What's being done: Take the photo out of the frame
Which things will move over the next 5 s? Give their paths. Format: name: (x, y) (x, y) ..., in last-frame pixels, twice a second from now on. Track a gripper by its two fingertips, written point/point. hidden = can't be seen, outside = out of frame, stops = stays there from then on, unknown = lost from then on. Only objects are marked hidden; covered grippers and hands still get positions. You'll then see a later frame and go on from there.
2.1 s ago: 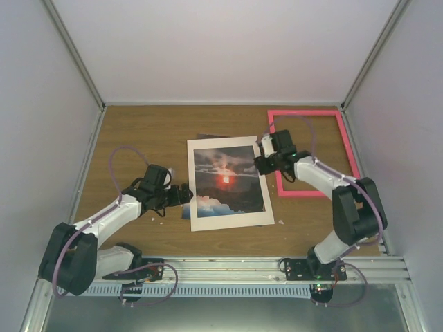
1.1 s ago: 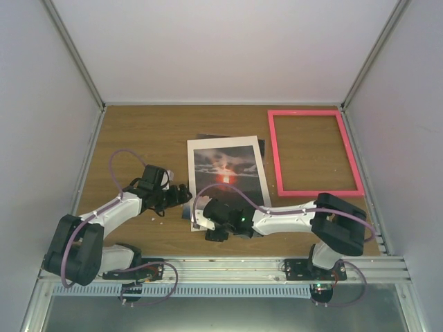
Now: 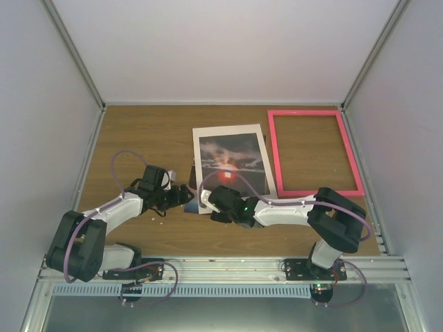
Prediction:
sunset photo: (228, 174) (228, 174) (228, 174) (228, 174) (228, 174) (228, 174) (228, 174) (226, 170) (222, 164) stops
white mat board: (233, 167) (233, 167) (233, 167) (233, 166) (233, 164) (233, 164) (233, 164) (230, 161) (224, 155) (221, 152) (221, 152)
robot's left gripper: (177, 202)/(193, 196) (178, 203)/(193, 197) (181, 204)/(192, 201) (183, 205)/(193, 202) (183, 205)/(193, 203) (182, 207)/(192, 204) (181, 208)/(193, 205) (181, 208)/(193, 205) (185, 206)/(196, 203) stops
robot's right gripper: (215, 210)/(221, 192) (218, 208)/(225, 190) (217, 211)/(224, 193) (216, 209)/(223, 191) (218, 196)/(226, 179) (220, 198)/(231, 181) (232, 208)/(251, 197) (246, 216)/(267, 212) (246, 199)/(265, 198) (247, 182)/(266, 180) (244, 189)/(263, 186)

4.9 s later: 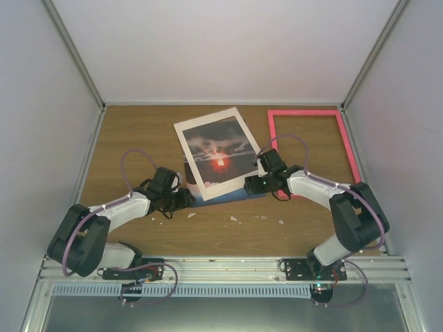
sunset photo: (221, 162) (221, 162) (221, 162) (221, 162) (221, 162) (220, 162) (218, 161) (215, 159) (214, 157) stops
robot's left gripper: (184, 204)/(195, 200) (185, 204)/(196, 201) (187, 204)/(197, 201) (185, 205)/(195, 201) (185, 205)/(195, 201) (186, 205)/(196, 201) (187, 205)/(197, 201) (179, 206)/(189, 200) (178, 201)/(187, 195) stops
robot's right gripper: (245, 187)/(263, 184) (245, 191)/(263, 187) (236, 195)/(254, 191) (244, 196)/(263, 191) (246, 195)/(266, 191) (245, 197)/(265, 192) (242, 196)/(261, 192) (238, 196)/(257, 192) (236, 195)/(255, 192) stops

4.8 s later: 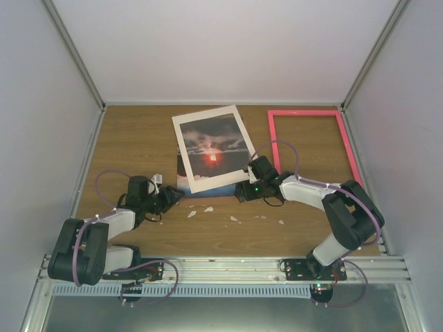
sunset photo: (213, 156) (213, 155) (213, 154) (212, 154) (211, 153) (212, 152) (211, 151) (205, 150) (186, 147) (173, 142) (185, 140)
robot's left gripper: (177, 199)/(184, 193) (178, 198)/(184, 192) (176, 193)/(182, 188) (177, 192)/(183, 187) (179, 189)/(184, 184) (180, 186)/(183, 182) (181, 180)/(182, 178) (175, 172)/(175, 172) (165, 159)/(165, 159) (152, 146)/(152, 146) (145, 118)/(145, 118)
robot's right gripper: (235, 194)/(253, 191) (235, 194)/(253, 190) (234, 193)/(252, 189) (233, 193)/(251, 189) (232, 192)/(250, 188) (232, 192)/(249, 188) (231, 192)/(249, 188) (231, 193)/(249, 188) (236, 196)/(254, 192) (238, 196)/(256, 192) (238, 178)/(257, 170)

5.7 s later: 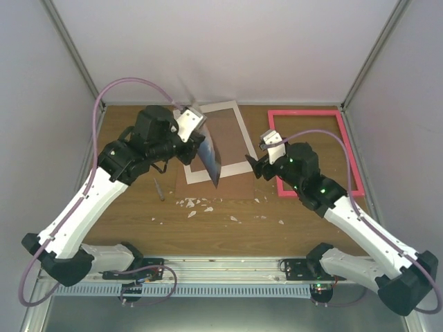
sunset photo: (202, 136) (238, 130) (253, 148) (251, 160) (248, 156) (236, 145) (221, 136) (208, 126) (213, 141) (222, 159) (222, 162)
robot's left gripper: (204, 138)/(204, 138) (211, 147)/(211, 147) (211, 147)/(211, 147) (210, 147)/(210, 147) (208, 147)/(208, 147) (191, 134)/(202, 149) (147, 111)/(182, 128) (136, 120)/(170, 126) (140, 134)/(169, 135) (148, 147)/(174, 145) (158, 155)/(181, 153)
robot's right gripper: (246, 156)/(267, 140) (246, 155)/(264, 129) (243, 147)/(254, 119) (249, 149)/(252, 136) (249, 151)/(250, 147) (245, 140)/(245, 140) (226, 127)/(226, 127) (221, 118)/(221, 118) (230, 130)/(230, 130) (242, 145)/(242, 145) (245, 150)/(245, 150)

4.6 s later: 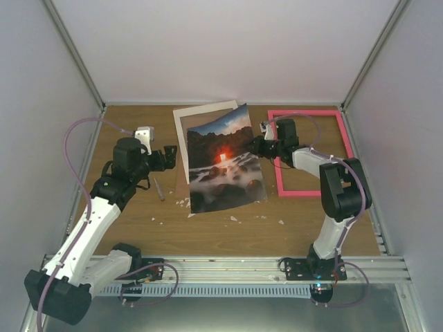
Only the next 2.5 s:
robot's left gripper: (150, 148)/(176, 147) (158, 155)/(181, 153) (159, 155)/(182, 153) (155, 153)/(179, 151) (132, 144)/(159, 144) (127, 146)/(156, 147)
robot's right gripper: (243, 146)/(243, 146) (244, 151)/(245, 152) (243, 152)/(250, 157) (257, 142)/(274, 147) (296, 134)/(323, 139) (307, 144)/(335, 150)

